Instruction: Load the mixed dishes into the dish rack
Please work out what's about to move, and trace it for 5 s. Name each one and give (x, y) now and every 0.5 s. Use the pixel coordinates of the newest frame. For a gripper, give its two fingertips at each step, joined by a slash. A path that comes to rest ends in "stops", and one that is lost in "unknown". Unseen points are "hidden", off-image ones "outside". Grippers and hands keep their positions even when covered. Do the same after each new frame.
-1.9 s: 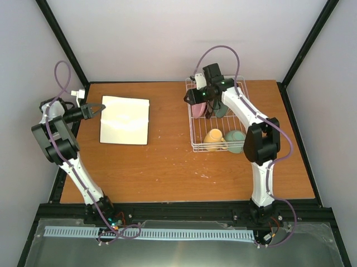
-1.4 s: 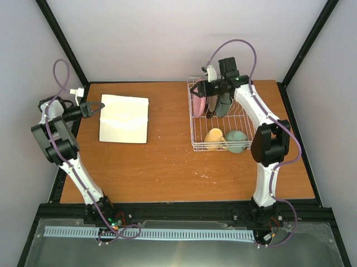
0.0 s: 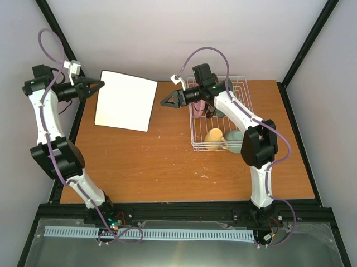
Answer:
white square plate: (126, 101) (126, 103) (126, 104) (126, 104) (128, 103) (133, 101) (142, 94) (167, 61) (216, 57) (248, 66) (251, 73)
robot's left gripper: (103, 83)/(103, 83) (105, 86)/(105, 86) (104, 85)/(104, 85) (105, 85)/(105, 86) (106, 84)/(107, 85) (106, 82)/(107, 86) (92, 78)/(94, 81) (65, 42)/(79, 49) (32, 32)/(58, 27) (38, 51)/(60, 43) (45, 58)/(66, 50)
robot's right gripper: (161, 104)/(164, 102) (151, 105)/(153, 103) (142, 103)/(143, 102) (143, 102)/(142, 102) (145, 100)/(145, 101) (153, 100)/(153, 101) (156, 96)/(156, 97) (182, 59)/(183, 59) (236, 65)/(238, 66) (255, 69)/(257, 70) (260, 82)/(261, 83)

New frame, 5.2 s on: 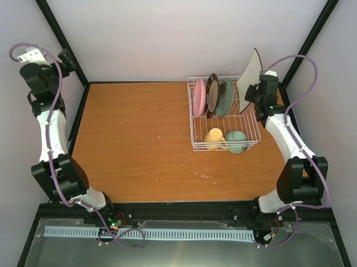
white square plate: (250, 81) (247, 86) (244, 90) stops
robot's left gripper: (45, 58)/(66, 50) (50, 63)/(71, 55) (48, 54)/(69, 48) (48, 53)/(70, 48) (49, 55)/(71, 50) (51, 58)/(73, 53) (53, 61)/(75, 56) (57, 66)/(78, 60) (116, 67)/(134, 67) (129, 72)/(146, 73) (126, 78)/(143, 78)
robot's right gripper: (256, 87)/(258, 87) (249, 93)/(251, 93) (249, 96)/(251, 97) (248, 96)/(250, 96) (246, 95)/(247, 95) (242, 97)/(246, 98) (236, 101)/(255, 105) (255, 94)/(277, 102) (263, 111)/(286, 120) (239, 114)/(262, 117) (208, 120)/(220, 116)

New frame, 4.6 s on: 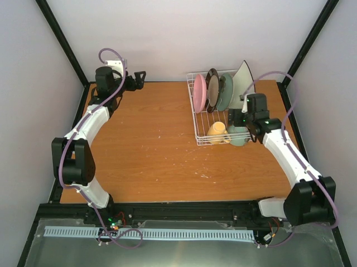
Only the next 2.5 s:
yellow mug: (218, 133) (218, 133) (214, 127) stops
robot's left gripper: (128, 73)/(146, 73) (124, 80)/(141, 80) (112, 87)/(131, 85) (110, 89)/(129, 87) (110, 89)/(128, 87) (108, 85)/(127, 83)
robot's right gripper: (229, 114)/(250, 114) (207, 122)/(219, 118) (200, 124)/(210, 119) (199, 127)/(209, 121) (201, 127)/(216, 119) (206, 100)/(226, 96)

